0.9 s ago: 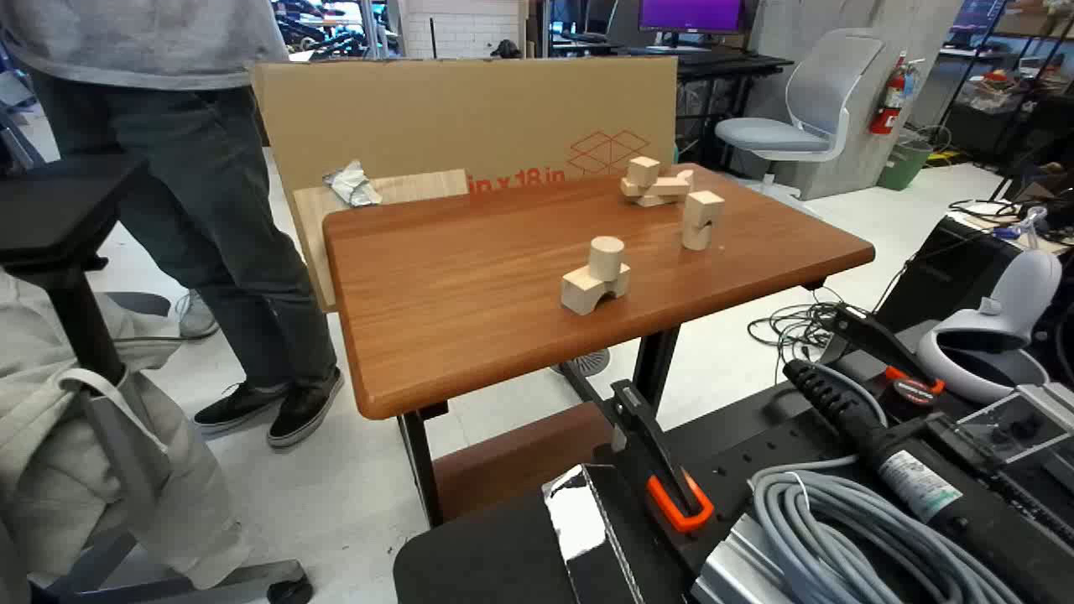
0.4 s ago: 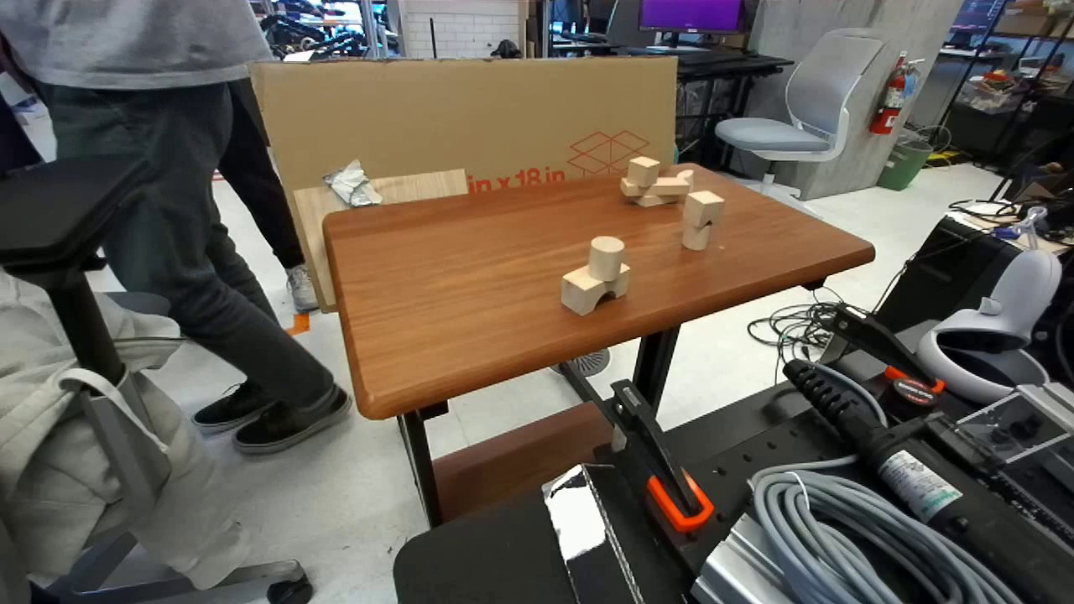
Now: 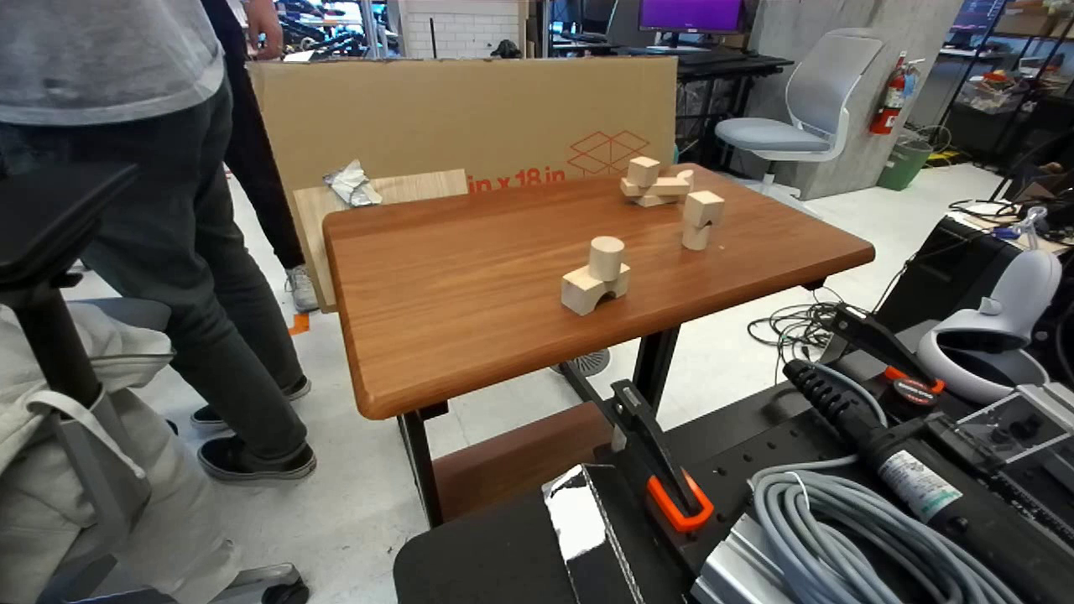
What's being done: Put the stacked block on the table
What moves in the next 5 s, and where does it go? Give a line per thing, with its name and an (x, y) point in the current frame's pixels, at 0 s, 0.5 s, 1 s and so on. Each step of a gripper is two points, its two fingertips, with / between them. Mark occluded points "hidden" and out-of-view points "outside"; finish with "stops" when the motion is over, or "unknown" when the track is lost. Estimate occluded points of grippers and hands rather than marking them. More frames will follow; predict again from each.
wooden cube block: (703, 208) (703, 208) (703, 208) (703, 208) (703, 208) (703, 208) (703, 208) (703, 208) (705, 205) (688, 187) (656, 178)
gripper: outside outside outside (879, 41)/(806, 41) (795, 129)/(722, 134) (757, 183)/(688, 191) (730, 211)/(680, 221) (711, 224)/(688, 230) (712, 222)/(690, 228) (700, 203)/(677, 209) (655, 193)/(632, 199)

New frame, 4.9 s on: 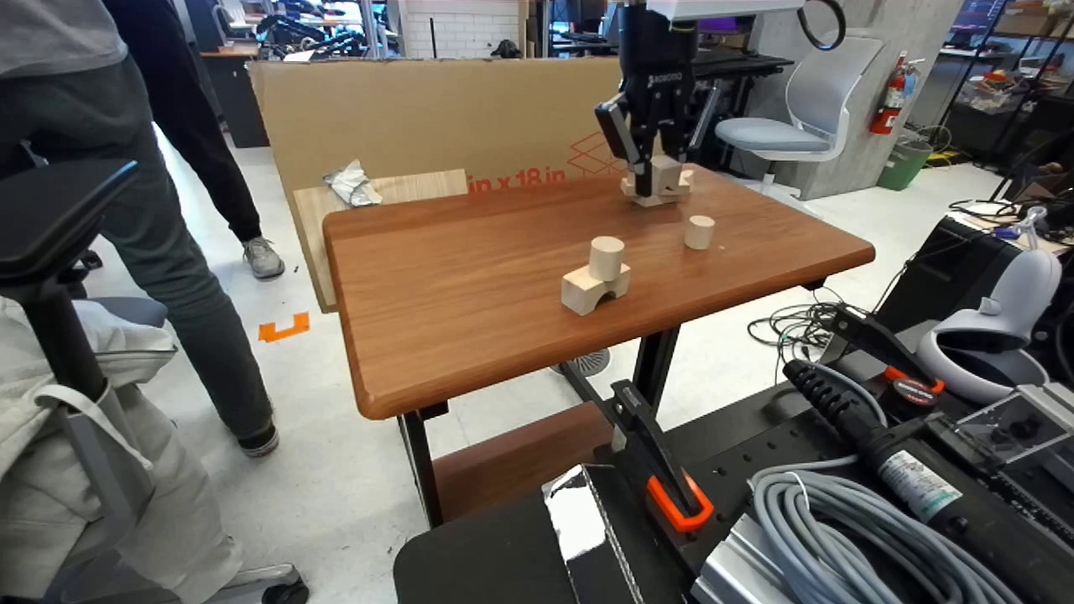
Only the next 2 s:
wooden cube block: (663, 173) (638, 191) (614, 209) (604, 218) (604, 221)
gripper: (669, 192)/(647, 198) (628, 211)/(606, 218) (616, 234)/(595, 241) (619, 230)/(584, 242) (623, 203)/(566, 225)

